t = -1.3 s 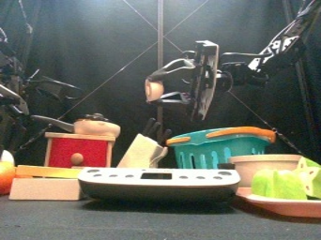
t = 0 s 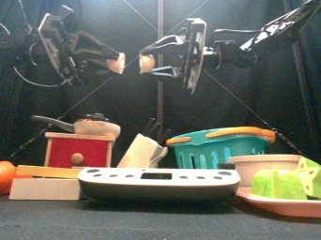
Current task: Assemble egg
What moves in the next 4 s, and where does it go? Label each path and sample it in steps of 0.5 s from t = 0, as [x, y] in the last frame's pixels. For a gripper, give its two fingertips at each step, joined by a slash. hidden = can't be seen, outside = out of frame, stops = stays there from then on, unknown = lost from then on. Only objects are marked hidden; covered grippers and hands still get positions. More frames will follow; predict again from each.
tan toy egg half: [116, 63] [128, 60] [131, 60] [133, 59] [133, 58] [136, 59] [137, 58] stops
tan toy egg half: [147, 64] [149, 61] [150, 61] [150, 59] [150, 59] [150, 59] [150, 58] stops
left gripper: [120, 55]/[113, 69] [133, 51]/[128, 68] [137, 51]/[132, 67] [138, 51]/[133, 67] [139, 50]/[134, 66] [142, 51]/[136, 66] [143, 50]/[137, 66] stops
right gripper: [140, 52]/[141, 74] [143, 50]/[145, 70] [143, 50]/[146, 69] [143, 48]/[146, 67] [143, 48]/[146, 68] [143, 48]/[146, 67] [144, 47]/[146, 66] stops

